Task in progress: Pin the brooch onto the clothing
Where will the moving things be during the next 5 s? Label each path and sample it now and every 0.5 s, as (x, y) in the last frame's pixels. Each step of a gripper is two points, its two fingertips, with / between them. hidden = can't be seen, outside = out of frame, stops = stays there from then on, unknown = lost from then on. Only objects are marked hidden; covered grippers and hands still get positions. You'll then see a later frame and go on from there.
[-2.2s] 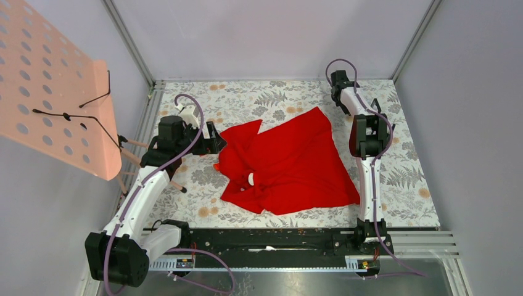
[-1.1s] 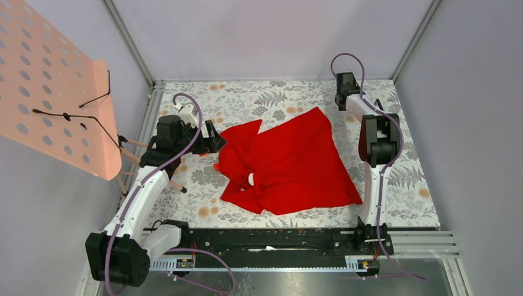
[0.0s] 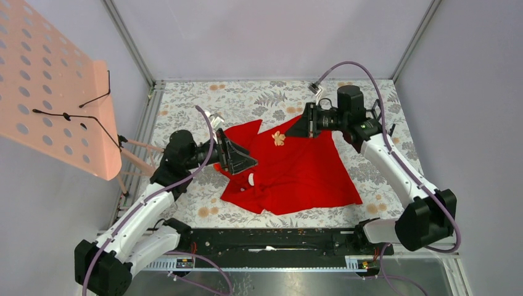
gold leaf-shaped brooch: (279, 138) (271, 149) (267, 154) (266, 152) (264, 150) (263, 149) (260, 150) (246, 148) (229, 158) stops
robot's left gripper: (250, 151)/(257, 160) (260, 155)/(263, 162) (264, 153)/(264, 154) (263, 152)/(263, 153) (261, 147)/(261, 148) (260, 149)/(261, 149) (259, 149)/(259, 149) (241, 146)/(241, 146) (225, 157)/(225, 157) (221, 159)/(221, 159) (226, 161)/(226, 161)
robot's right gripper: (285, 133)/(285, 133) (275, 143)/(275, 143) (273, 149)/(273, 149) (272, 150)/(273, 146) (268, 152)/(269, 149) (264, 151)/(265, 150) (262, 152)/(266, 150) (269, 142)/(279, 138) (259, 158)/(271, 154) (247, 179)/(255, 174) (265, 198)/(272, 195)

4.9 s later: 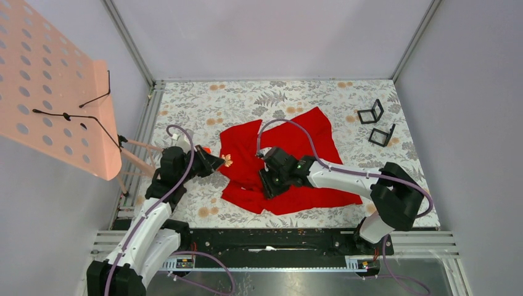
gold leaf-shaped brooch: (226, 160) (232, 165) (233, 166) (235, 167) (239, 170) (241, 168) stops
robot's left gripper: (223, 160)/(224, 160) (228, 165)/(229, 164) (229, 165)/(229, 165) (232, 166)/(232, 166) (237, 168)/(237, 168) (239, 167)/(239, 167) stops
robot's right gripper: (265, 196)/(271, 193) (255, 182)/(266, 177) (251, 167)/(262, 164) (252, 164)/(255, 163) (253, 159)/(253, 159) (249, 158)/(249, 158) (247, 162)/(247, 162) (248, 167)/(248, 167) (247, 163)/(247, 163) (247, 165)/(247, 165) (250, 172)/(250, 172)

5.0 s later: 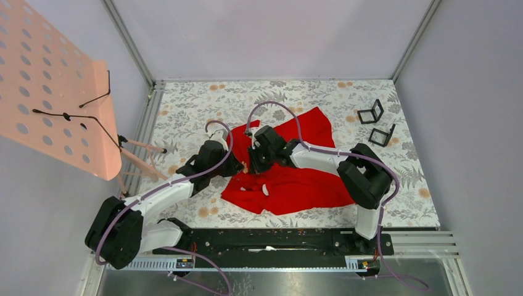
robot's left gripper: (242, 166)/(243, 166) (243, 165)/(243, 165) (242, 163)/(243, 163) (244, 163)/(244, 163) (245, 164)/(245, 164) (245, 165)/(245, 165) (246, 167)/(246, 167) (246, 169)/(246, 169) (247, 167)/(247, 167) (245, 169)/(245, 168) (229, 167)/(244, 164)
robot's right gripper: (250, 172)/(250, 172) (251, 176)/(256, 173) (266, 161)/(276, 157) (259, 167)/(265, 165) (252, 165)/(254, 164) (250, 164)/(251, 164) (249, 165)/(249, 165) (250, 167)/(250, 167) (252, 164)/(252, 164) (262, 160)/(262, 160) (274, 156)/(287, 152)

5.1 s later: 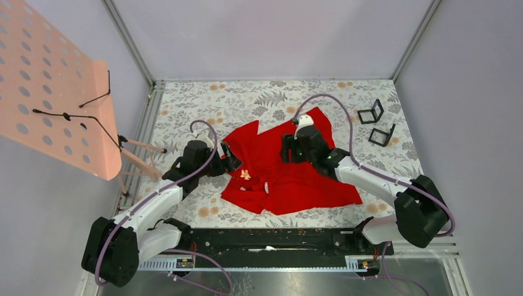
gold leaf-shaped brooch: (245, 174) (245, 174) (245, 174) (244, 174) (227, 157) (232, 144) stops
red T-shirt: (289, 168) (289, 168) (289, 168) (289, 168) (288, 167) (286, 165) (286, 165) (286, 165) (285, 166) (284, 167) (278, 171)
robot's left gripper: (224, 166)/(241, 162) (223, 171)/(234, 166) (227, 170)/(237, 165) (233, 166)/(233, 166) (217, 142)/(217, 142) (209, 136)/(209, 136) (210, 135)/(210, 135) (210, 135)/(210, 135) (211, 134)/(211, 134) (210, 133)/(211, 133) (205, 137)/(205, 136)
robot's right gripper: (281, 153)/(295, 150) (314, 146)/(331, 147) (320, 135)/(336, 139) (317, 130)/(332, 135) (317, 132)/(332, 137) (295, 155)/(311, 155) (258, 197)/(271, 188) (244, 206)/(251, 195) (240, 207)/(246, 195) (246, 207)/(246, 207) (245, 229)/(246, 226)

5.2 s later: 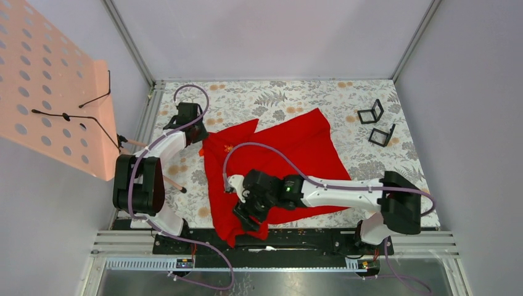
robot's left gripper: (201, 137)/(205, 135) (211, 129)/(227, 126) (239, 124)/(256, 125) (241, 124)/(251, 125) (234, 116)/(234, 116) (228, 107)/(228, 107) (227, 102)/(227, 102) (220, 110)/(237, 106) (202, 135)/(219, 130) (194, 159)/(209, 151) (202, 164)/(212, 159)
robot's right gripper: (243, 229)/(249, 215) (272, 163)/(289, 156) (289, 149)/(307, 148) (292, 159)/(309, 160) (289, 179)/(307, 177) (300, 201)/(319, 197) (303, 200)/(322, 198) (305, 201)/(326, 199) (288, 184)/(307, 180) (272, 158)/(289, 154) (275, 153)/(286, 150)

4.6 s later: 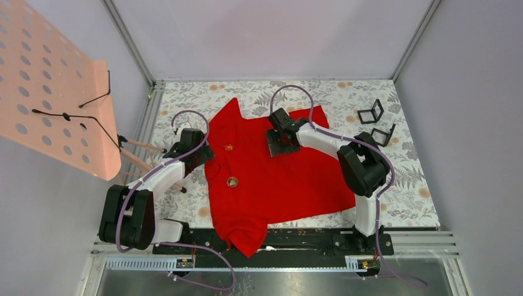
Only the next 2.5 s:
robot's left gripper: (195, 161)/(209, 154) (205, 165)/(211, 161) (203, 168)/(203, 168) (193, 172)/(207, 163) (184, 153)/(204, 142) (166, 134)/(191, 129)
robot's right gripper: (274, 155)/(289, 152) (275, 154)/(287, 151) (279, 152)/(289, 150) (278, 152)/(293, 149) (319, 149)/(337, 152) (346, 145)/(367, 148)

